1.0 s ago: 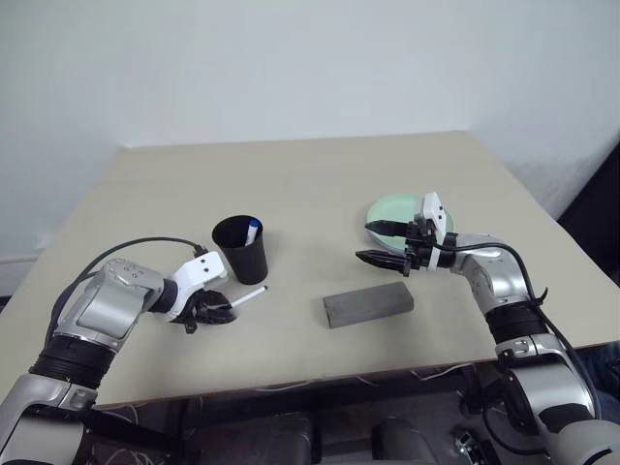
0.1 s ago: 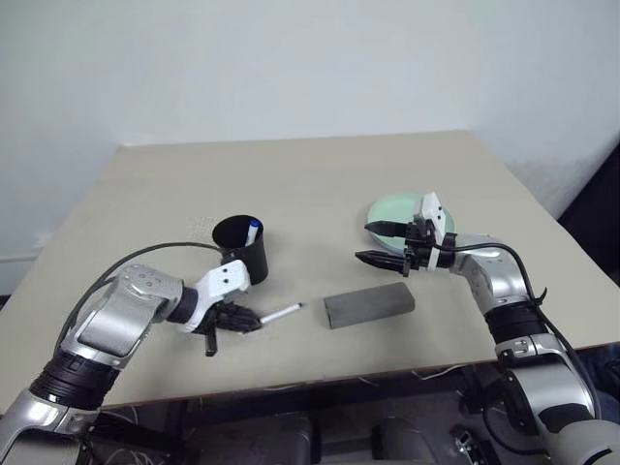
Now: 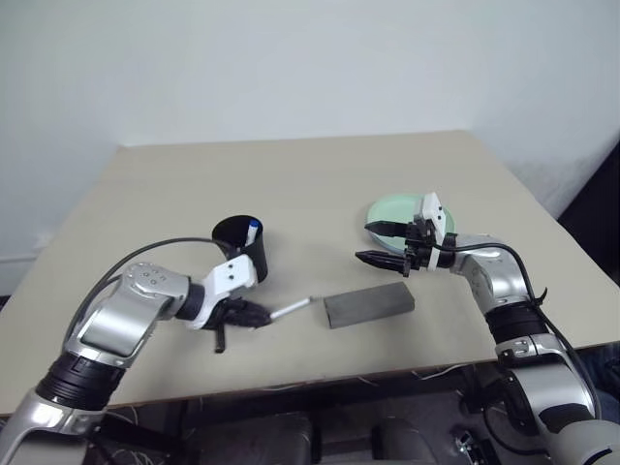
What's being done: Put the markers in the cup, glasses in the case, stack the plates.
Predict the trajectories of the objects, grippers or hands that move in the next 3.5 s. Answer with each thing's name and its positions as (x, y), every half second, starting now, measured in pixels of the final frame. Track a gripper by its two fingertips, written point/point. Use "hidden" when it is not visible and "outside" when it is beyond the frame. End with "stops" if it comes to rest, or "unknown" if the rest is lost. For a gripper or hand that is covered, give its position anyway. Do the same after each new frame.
white marker with black tip: (282, 312) (292, 150) (237, 167) (237, 179) (237, 192) hidden hidden hidden
left gripper: (269, 312)/(271, 320) (284, 162)/(291, 168) (232, 176)/(240, 180) (232, 184)/(243, 189) (231, 192)/(245, 197) (227, 192)/(254, 203) (250, 194)/(282, 211) (276, 208)/(304, 229)

